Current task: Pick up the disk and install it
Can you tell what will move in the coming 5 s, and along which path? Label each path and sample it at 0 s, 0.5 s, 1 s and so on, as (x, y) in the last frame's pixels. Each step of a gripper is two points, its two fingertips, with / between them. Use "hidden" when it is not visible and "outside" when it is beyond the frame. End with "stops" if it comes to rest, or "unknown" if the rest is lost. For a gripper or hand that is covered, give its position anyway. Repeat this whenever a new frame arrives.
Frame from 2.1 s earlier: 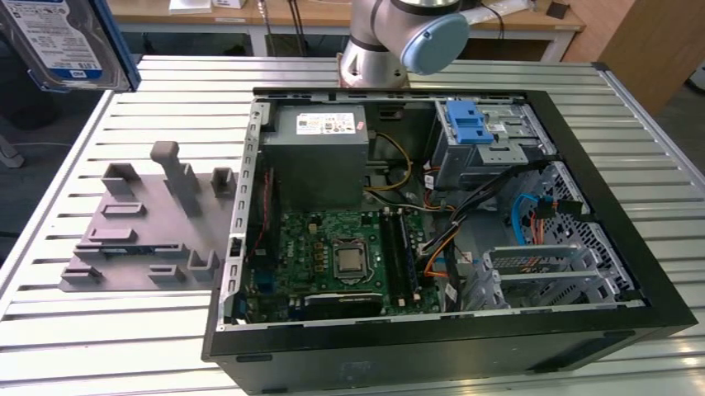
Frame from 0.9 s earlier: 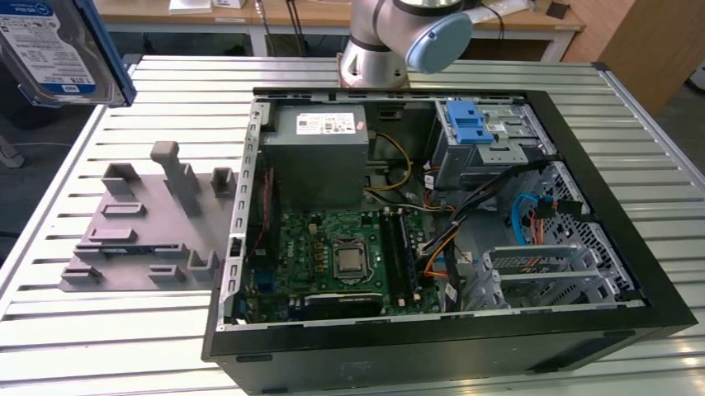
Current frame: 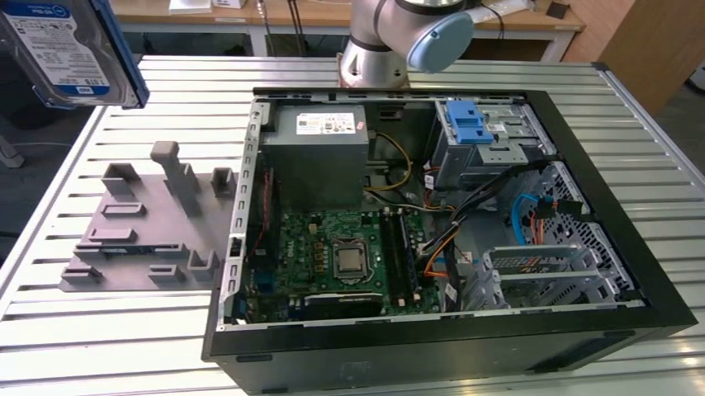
hard disk in blue caddy: (73, 47) (79, 48) (86, 48) (93, 48) (95, 50) (95, 53) (99, 54) (108, 55) (113, 56) (119, 57) (125, 60)
gripper: outside outside/(7, 12) outside/(17, 12) outside/(24, 12) (38, 0)/(23, 14) (36, 3)/(21, 16) (45, 4)/(30, 17) (54, 4)/(39, 18) (62, 4)/(48, 18) (63, 7)/(49, 21) (61, 12)/(46, 27)

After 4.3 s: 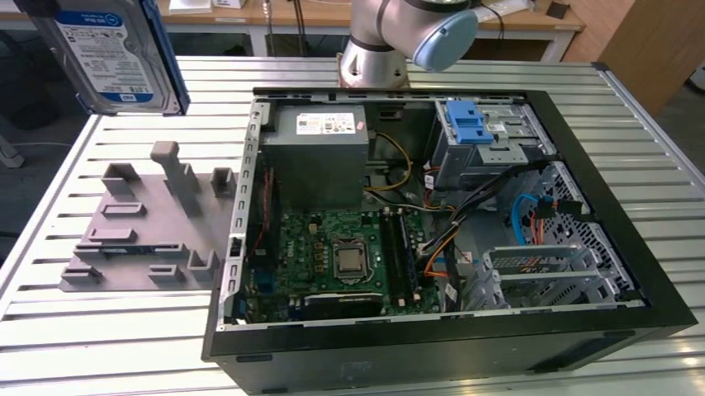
hard disk in blue caddy: (117, 56) (123, 59) (129, 62) (136, 65) (141, 68) (147, 70) (154, 70) (163, 71) (171, 71) (177, 72) (183, 72)
gripper: (64, 5)/(50, 19) (61, 11)/(46, 25) (67, 13)/(53, 28) (82, 14)/(68, 29) (90, 17)/(77, 32) (94, 21)/(81, 36) (102, 21)/(89, 36) (113, 21)/(101, 36) (122, 22)/(111, 37) (126, 23)/(114, 38) (129, 24)/(118, 40)

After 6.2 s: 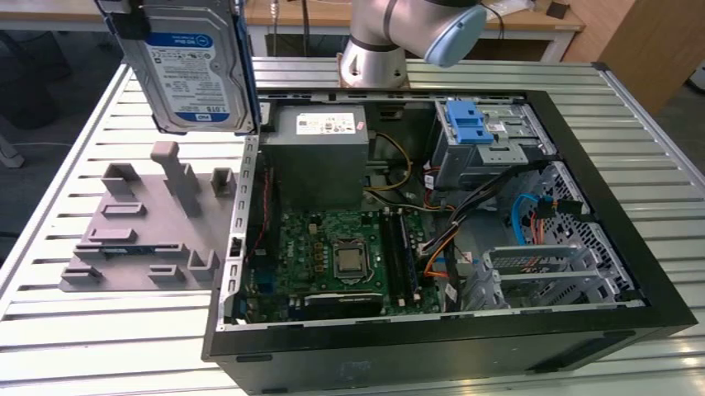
hard disk in blue caddy: (196, 74) (198, 77) (202, 79) (209, 80) (220, 80) (229, 80) (236, 80) (239, 82) (247, 83) (257, 84) (263, 85)
gripper: (149, 25)/(139, 40) (152, 27)/(142, 43) (152, 31)/(142, 47) (162, 33)/(153, 48) (176, 33)/(167, 49) (185, 33)/(177, 49) (192, 33)/(184, 49) (195, 34)/(187, 50) (203, 36)/(196, 52) (215, 38)/(208, 54) (221, 40)/(215, 56)

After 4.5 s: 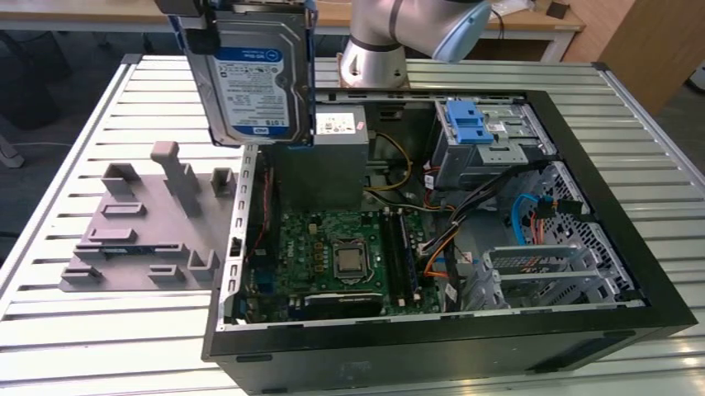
hard disk in blue caddy: (257, 84) (263, 85) (270, 87) (279, 87) (286, 88) (292, 91) (300, 94) (310, 96) (317, 98) (325, 100) (333, 102)
gripper: (215, 38)/(208, 54) (221, 40)/(215, 56) (229, 41)/(223, 58) (239, 42)/(234, 58) (248, 43)/(243, 59) (251, 46)/(247, 63) (262, 49)/(258, 66) (272, 52)/(268, 69) (277, 56)/(273, 74) (287, 58)/(284, 76) (296, 59)/(294, 77)

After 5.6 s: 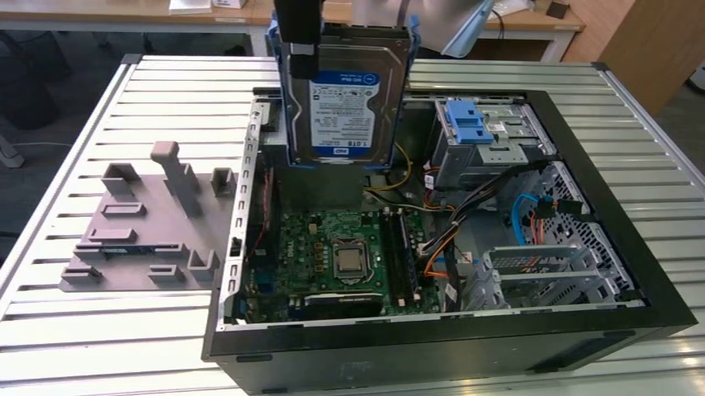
hard disk in blue caddy: (343, 105) (345, 105) (347, 105) (350, 106) (354, 110) (358, 113) (362, 117) (375, 117) (385, 118) (387, 124) (398, 130)
gripper: (307, 60)/(305, 77) (312, 60)/(311, 78) (312, 60)/(311, 78) (313, 61)/(312, 78) (314, 65)/(313, 84) (316, 70)/(315, 89) (326, 72)/(326, 90) (341, 72)/(341, 91) (349, 73)/(350, 92) (352, 79)/(352, 98) (355, 89)/(356, 109)

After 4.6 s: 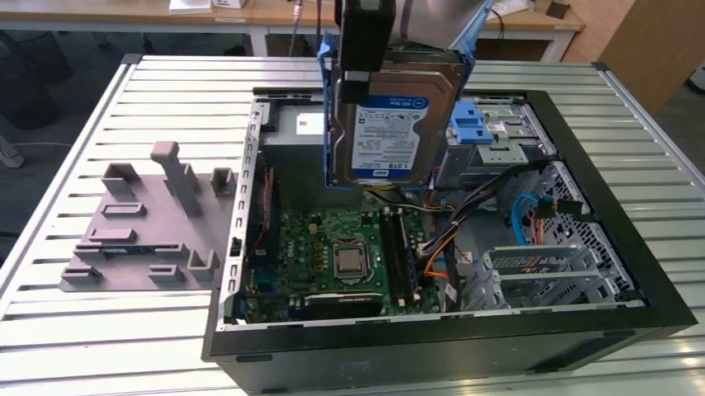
hard disk in blue caddy: (388, 125) (401, 132) (412, 137) (420, 141) (429, 145) (437, 148) (444, 151) (449, 153) (455, 154) (460, 158) (470, 163)
gripper: (352, 81)/(353, 101) (358, 90)/(359, 110) (381, 92)/(384, 112) (391, 96)/(394, 117) (394, 104)/(397, 126) (399, 106)/(403, 127) (411, 106)/(416, 128) (418, 107)/(423, 128) (421, 109)/(426, 130) (425, 114)/(430, 137) (439, 116)/(445, 139)

